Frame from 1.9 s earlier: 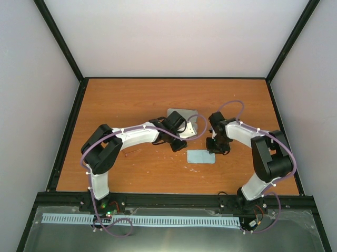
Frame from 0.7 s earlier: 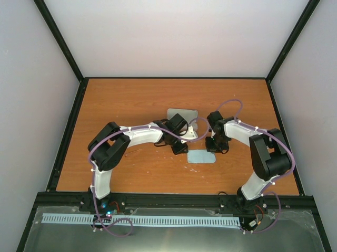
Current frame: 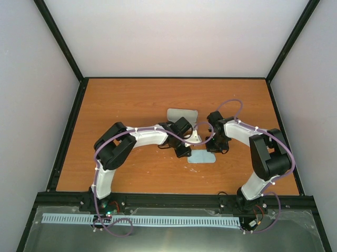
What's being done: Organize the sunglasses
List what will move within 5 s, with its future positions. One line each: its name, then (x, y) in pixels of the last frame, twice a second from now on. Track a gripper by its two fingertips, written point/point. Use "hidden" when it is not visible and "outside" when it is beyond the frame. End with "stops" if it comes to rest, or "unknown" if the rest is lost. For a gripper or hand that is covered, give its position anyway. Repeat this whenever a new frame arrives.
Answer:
light blue cleaning cloth: (201, 156) (201, 156) (201, 156) (201, 156) (201, 156) (200, 153) (198, 147) (191, 134) (187, 128) (185, 126) (184, 125)
robot's left gripper: (189, 153)/(190, 156) (190, 146)/(192, 150) (188, 149)/(190, 153) (189, 150)/(190, 153) (190, 153)/(190, 153) (187, 150)/(187, 150) (186, 142)/(186, 142) (179, 131)/(179, 131) (174, 124)/(174, 124) (172, 119)/(172, 119) (173, 123)/(173, 123)
robot's right gripper: (212, 152)/(212, 152) (212, 152)/(212, 152) (212, 152)/(212, 152) (212, 152)/(212, 152) (212, 152)/(212, 152) (211, 148)/(211, 148) (209, 142)/(209, 142) (203, 131)/(203, 131) (197, 122)/(198, 122) (194, 120)/(195, 120) (193, 120)/(194, 120)

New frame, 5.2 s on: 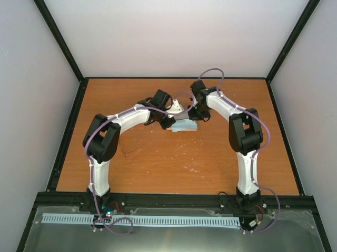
light blue cleaning cloth: (184, 125) (183, 124) (183, 122) (183, 120) (182, 117) (183, 115) (183, 115) (183, 115) (183, 116) (183, 118) (183, 122)
robot's left gripper: (173, 122)/(173, 122) (172, 122)/(172, 122) (172, 117)/(172, 117) (172, 114)/(172, 114) (170, 112)/(170, 112) (171, 112)/(171, 112) (171, 112)/(171, 112) (170, 112)/(170, 112) (170, 113)/(170, 113) (168, 119)/(168, 119) (171, 122)/(171, 122)
robot's right gripper: (193, 120)/(194, 120) (193, 120)/(193, 120) (190, 116)/(191, 116) (192, 114)/(192, 114) (192, 112)/(192, 112) (194, 108)/(194, 108) (193, 111)/(193, 111) (193, 110)/(194, 110) (194, 112)/(194, 112) (191, 114)/(192, 114) (194, 118)/(194, 118)

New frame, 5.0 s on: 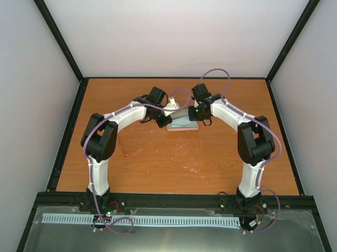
robot's left gripper: (171, 122)/(171, 122) (171, 116)/(171, 116) (170, 114)/(170, 114) (170, 114)/(170, 114) (171, 111)/(171, 111) (170, 112)/(171, 113) (169, 111)/(171, 114) (166, 108)/(171, 115) (125, 93)/(134, 97) (97, 119)/(101, 120) (112, 122)/(115, 123)
robot's right gripper: (193, 117)/(194, 117) (193, 117)/(193, 117) (192, 113)/(192, 113) (192, 113)/(192, 113) (193, 111)/(193, 111) (192, 112)/(193, 112) (191, 112)/(195, 112) (193, 109)/(200, 108) (157, 105)/(167, 101) (136, 138)/(137, 137) (146, 146)/(147, 146)

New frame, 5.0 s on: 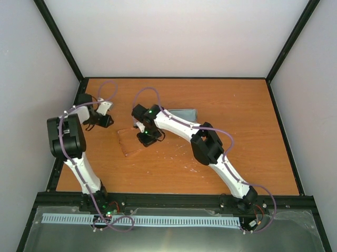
robot's left gripper: (110, 121)/(113, 122) (117, 127)/(120, 128) (118, 134)/(120, 135) (116, 138)/(120, 139) (103, 118)/(118, 124) (96, 117)/(111, 122) (97, 119)/(112, 124) (99, 121)/(114, 126) (98, 120)/(113, 125) (97, 119)/(113, 124) (98, 121)/(113, 126)
robot's right gripper: (146, 146)/(147, 146) (149, 149)/(149, 149) (150, 134)/(151, 134) (151, 127)/(160, 125) (142, 135)/(152, 138) (137, 147)/(148, 150) (136, 145)/(146, 150) (150, 127)/(159, 132) (140, 137)/(151, 141) (136, 138)/(147, 142) (137, 142)/(142, 144)

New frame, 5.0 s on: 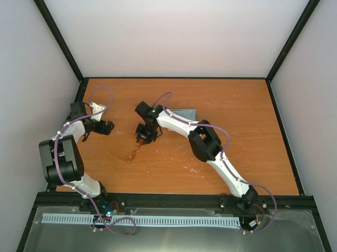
translucent orange sunglasses: (132, 147) (139, 135) (138, 138) (138, 138) (140, 137) (145, 127) (154, 111) (149, 109) (150, 99) (165, 92) (170, 82)
robot's left gripper: (98, 121)/(113, 126) (97, 121)/(113, 126) (96, 118)/(112, 123) (97, 119)/(112, 123) (96, 120)/(112, 125) (100, 119)/(114, 123) (115, 91)/(118, 93) (143, 82)/(145, 85) (154, 92)/(157, 95) (147, 70)/(147, 70) (163, 97)/(163, 97)
robot's right gripper: (137, 142)/(142, 144) (148, 129)/(157, 132) (136, 135)/(147, 138) (139, 139)/(149, 143) (141, 140)/(146, 142) (146, 135)/(148, 136) (157, 108)/(158, 108) (150, 111)/(150, 111) (148, 102)/(149, 102) (168, 95)/(169, 95) (171, 83)/(172, 84)

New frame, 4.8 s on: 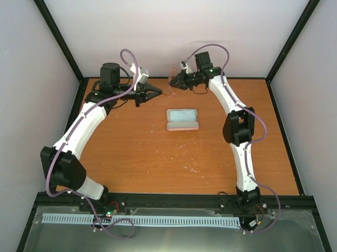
translucent orange sunglasses: (171, 82) (170, 82) (172, 89) (193, 86) (199, 86) (199, 89) (200, 92) (196, 98) (190, 104) (187, 108) (188, 111)
robot's left gripper: (161, 92)/(161, 92) (165, 97)/(165, 97) (168, 94)/(168, 94) (176, 117)/(176, 117) (174, 140)/(174, 140) (175, 141)/(175, 141) (175, 130)/(175, 130) (168, 116)/(168, 116) (170, 108)/(170, 108) (169, 108)/(169, 109) (166, 108)/(166, 108)
robot's right gripper: (169, 84)/(170, 85) (168, 84)/(168, 85) (169, 92)/(169, 92) (196, 86)/(197, 87) (197, 88)/(197, 89) (197, 90)/(198, 91) (197, 95)/(198, 95) (195, 99)/(196, 100) (187, 106)/(188, 106) (185, 110)/(186, 111) (184, 115)/(185, 116)

